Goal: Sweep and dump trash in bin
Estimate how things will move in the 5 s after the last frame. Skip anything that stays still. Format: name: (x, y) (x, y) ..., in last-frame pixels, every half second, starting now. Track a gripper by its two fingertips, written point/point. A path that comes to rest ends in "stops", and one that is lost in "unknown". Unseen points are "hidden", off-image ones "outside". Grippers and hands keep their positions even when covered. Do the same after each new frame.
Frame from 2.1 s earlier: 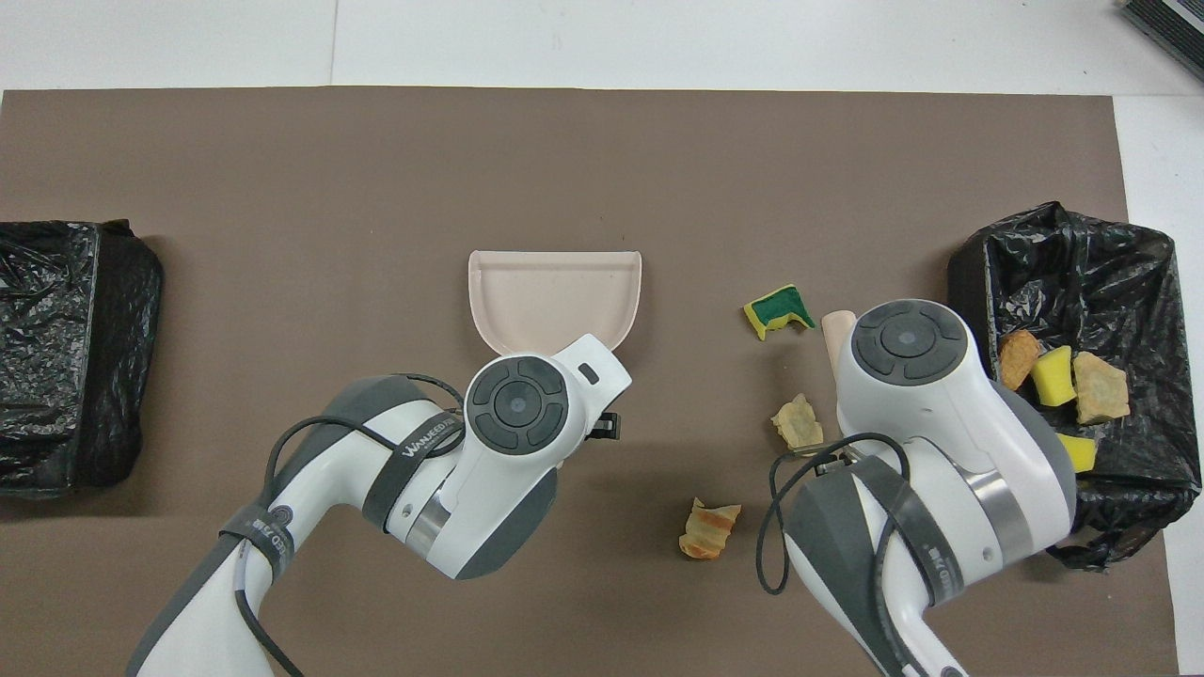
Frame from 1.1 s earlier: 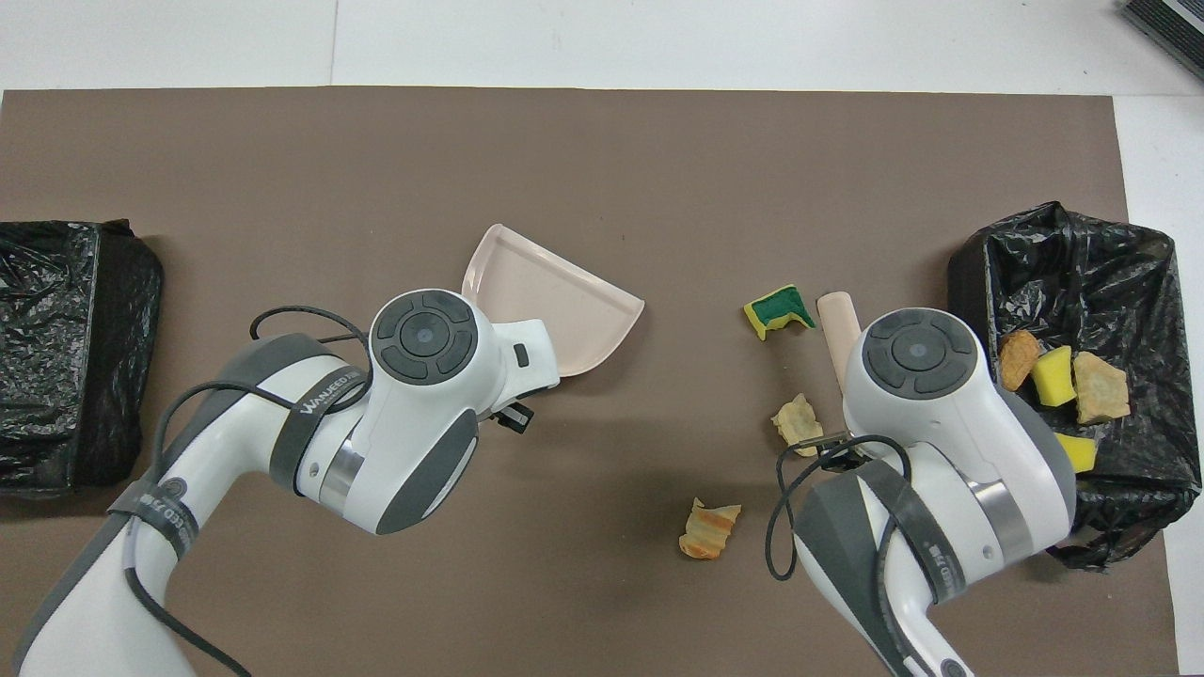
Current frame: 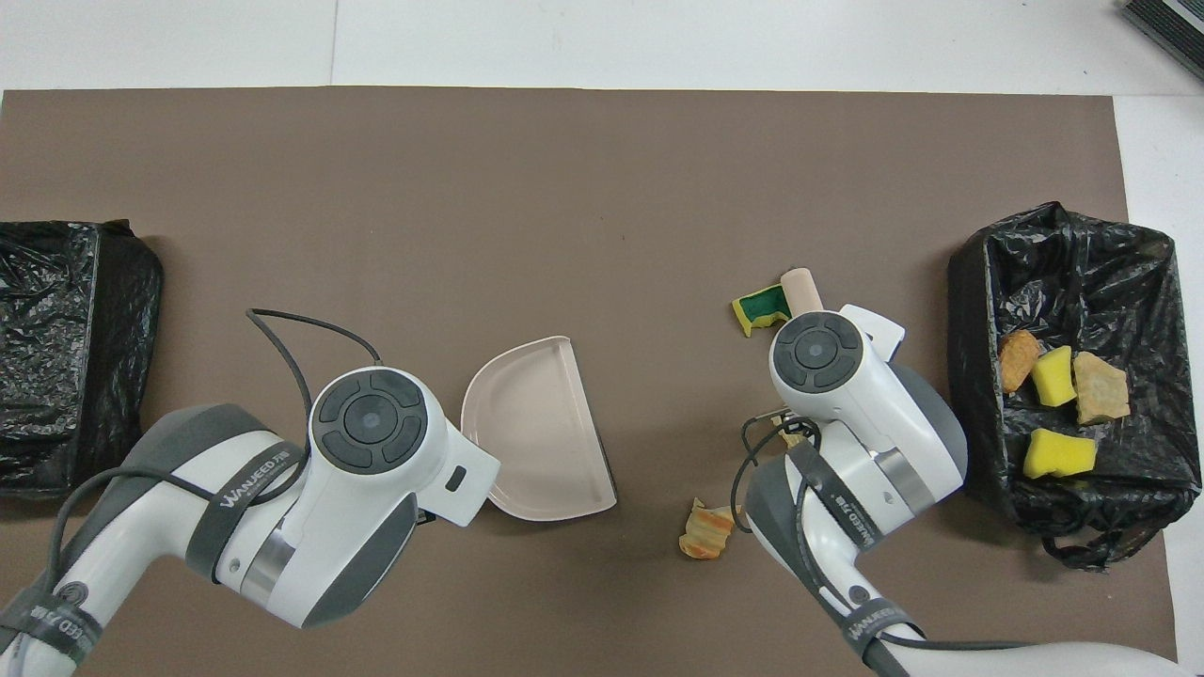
beige dustpan: (508, 436) (491, 455) (470, 434) (468, 433) (468, 434) (467, 442) (465, 450) (466, 478) stops
beige hand brush: (830, 369) (756, 394) (706, 418) (640, 446) (606, 465) (708, 458) (822, 449) (794, 485) (727, 500) (742, 534) (727, 568)
yellow and green sponge piece: (764, 308) (687, 336) (629, 365) (519, 422) (481, 420) (491, 418) (498, 422) (502, 448) stops
pale croissant piece: (798, 425) hidden (798, 425) (798, 425) (798, 425) (798, 425) (798, 425) (770, 444) (696, 463) (682, 465) (683, 464)
orange striped croissant piece: (709, 528) hidden hidden hidden hidden hidden (709, 528) (709, 528) (696, 539) (689, 542) (686, 540)
robot's left gripper: (416, 473)/(410, 449) (395, 491)/(390, 467) (372, 472)/(366, 448) (372, 472)/(366, 448) (371, 471)/(366, 447) (367, 467)/(363, 443) (364, 481)/(360, 457) (367, 512)/(364, 487) stops
robot's right gripper: (853, 415)/(834, 420) (782, 439)/(764, 446) (733, 464)/(716, 472) (668, 498)/(650, 507) (634, 524)/(617, 535) (775, 513)/(755, 521) (865, 507)/(843, 509) (822, 540)/(802, 540) (725, 568)/(705, 566) (765, 598)/(743, 597) (745, 654)/(724, 650)

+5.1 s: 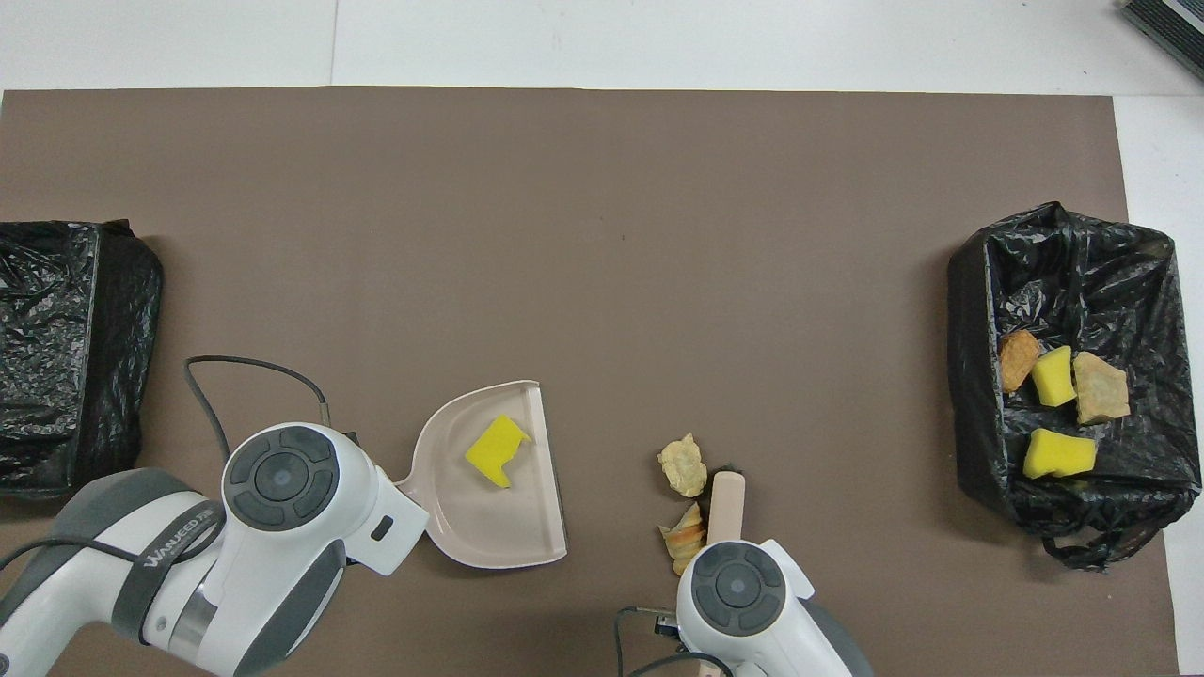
beige dustpan: (459, 480) (455, 476) (449, 472) (446, 470) (446, 469) (444, 464) (440, 457) (438, 450) (365, 398) (251, 345) (135, 335)
beige hand brush: (719, 575) (654, 526) (597, 526) (566, 533) (580, 508) (607, 464) (551, 488) (557, 497) (613, 483) (608, 520) (578, 559)
yellow and green sponge piece: (497, 449) (493, 446) (485, 442) (481, 437) (479, 433) (477, 428) (473, 423) (467, 420) (394, 367) (288, 312) (160, 300)
pale croissant piece: (683, 464) (628, 431) (566, 416) (554, 417) (563, 419) (550, 427) (518, 446) (502, 452) (434, 405) (331, 357) (196, 351)
orange striped croissant piece: (685, 540) (622, 492) (567, 493) (503, 499) (457, 499) (458, 494) (458, 488) (452, 484) (375, 434) (264, 384) (146, 373)
robot's left gripper: (362, 510)/(358, 485) (358, 507)/(355, 483) (350, 504)/(346, 480) (347, 505)/(343, 480) (347, 504)/(343, 480) (350, 503)/(344, 479) (348, 501)/(342, 477) (347, 493)/(341, 470) (289, 443)/(285, 418) (118, 378)/(114, 350) outside
robot's right gripper: (728, 644)/(708, 640) (662, 587)/(643, 584) (616, 584)/(596, 588) (564, 599)/(545, 606) (633, 573)/(613, 580) (650, 515)/(631, 522) (575, 582)/(555, 588) (581, 572)/(561, 578) (685, 525)/(663, 526) (628, 596)/(607, 597) (569, 640)/(549, 641)

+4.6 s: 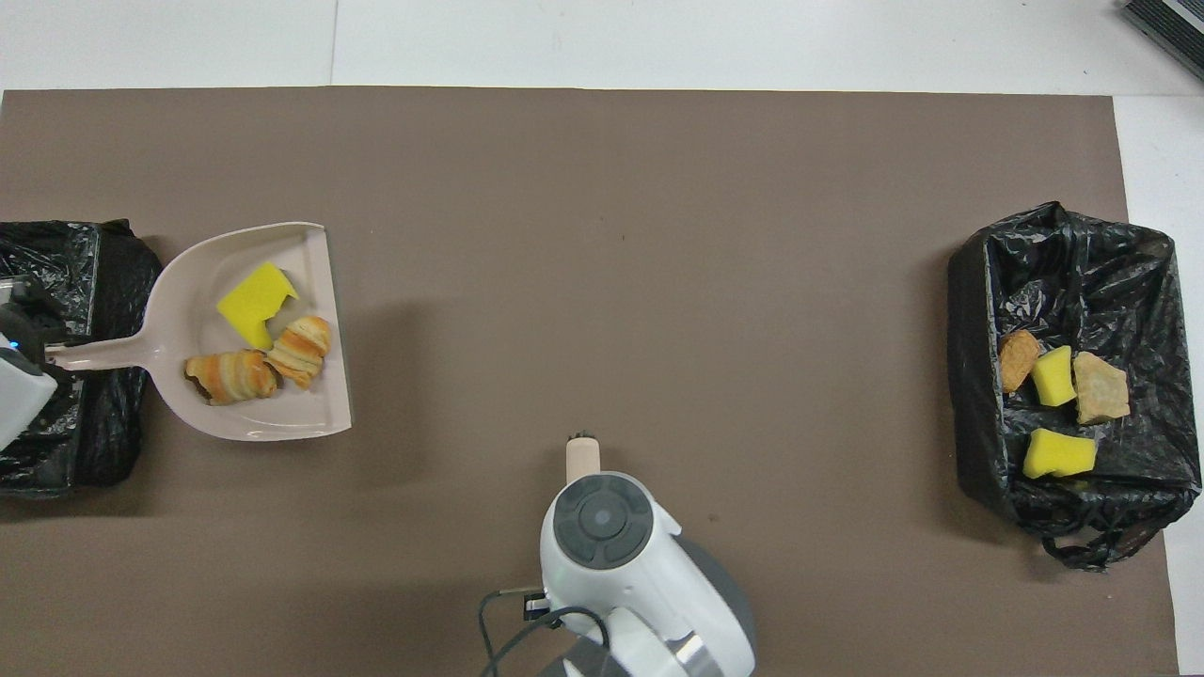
beige dustpan: (214, 337) (112, 335) (9, 333) hidden hidden (50, 344) (221, 309) (409, 298) (515, 303) (556, 321) (578, 342)
beige hand brush: (585, 545) (576, 563) (567, 580) stops
yellow and green sponge piece: (256, 303) (132, 299) (8, 295) (11, 323) (17, 340) (17, 340) hidden (17, 340) stops
pale croissant piece: (299, 350) (166, 352) (33, 353) (52, 371) (68, 380) stops
orange striped croissant piece: (231, 376) (120, 372) (9, 369) (17, 384) (28, 393) stops
robot's left gripper: (73, 370)/(69, 341) outside outside outside outside outside (102, 337)/(96, 308) (353, 368)/(334, 350) (501, 391)/(477, 386) (565, 411)/(541, 409) (572, 425)/(549, 423)
robot's right gripper: (599, 620)/(578, 621) (575, 641)/(555, 641) (591, 652)/(558, 655) (633, 590)/(556, 594) (735, 483)/(657, 496) (842, 414)/(767, 437) (932, 380)/(858, 408) (1048, 326)/(966, 343) (1166, 321)/(1066, 333) (1188, 336)/(1082, 327) (1153, 326)/(1050, 316)

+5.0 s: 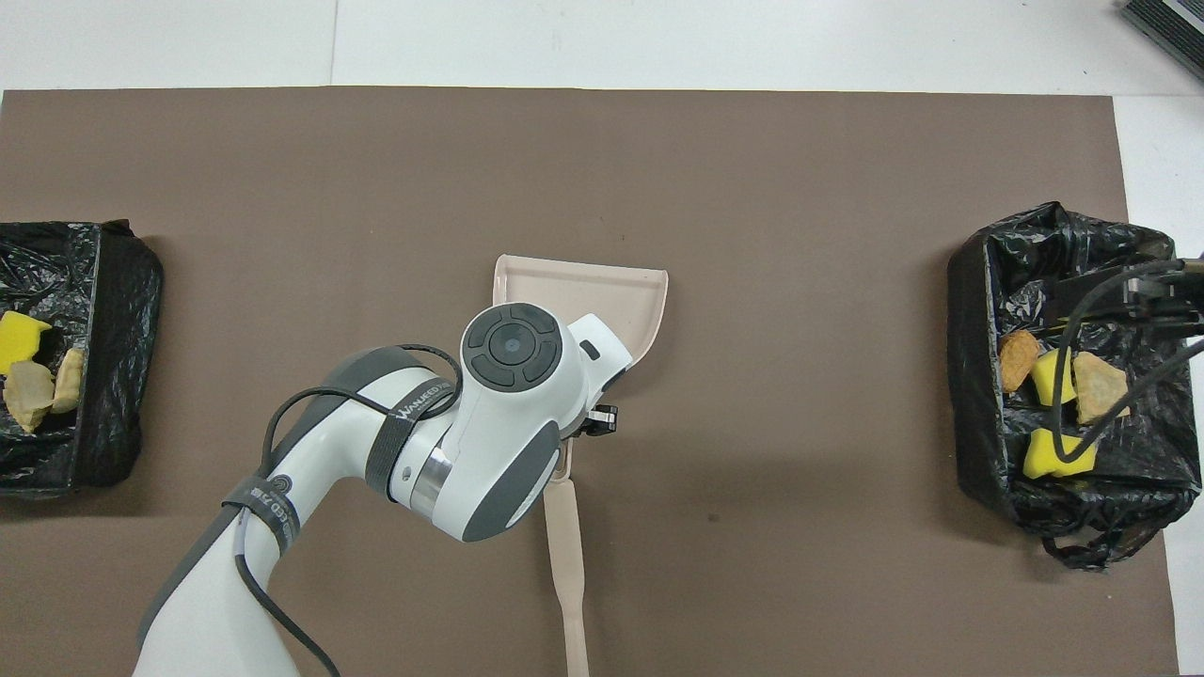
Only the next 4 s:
robot's left gripper: (572, 425)/(549, 423) (580, 411)/(511, 408) (442, 357)/(360, 361) (233, 403)/(134, 391) (81, 366)/outside (83, 323)/outside (65, 329)/outside stops
robot's right gripper: (1155, 327)/(1052, 316) (1147, 323)/(1042, 319) (1188, 326)/(1083, 320) outside/(1104, 324) stops

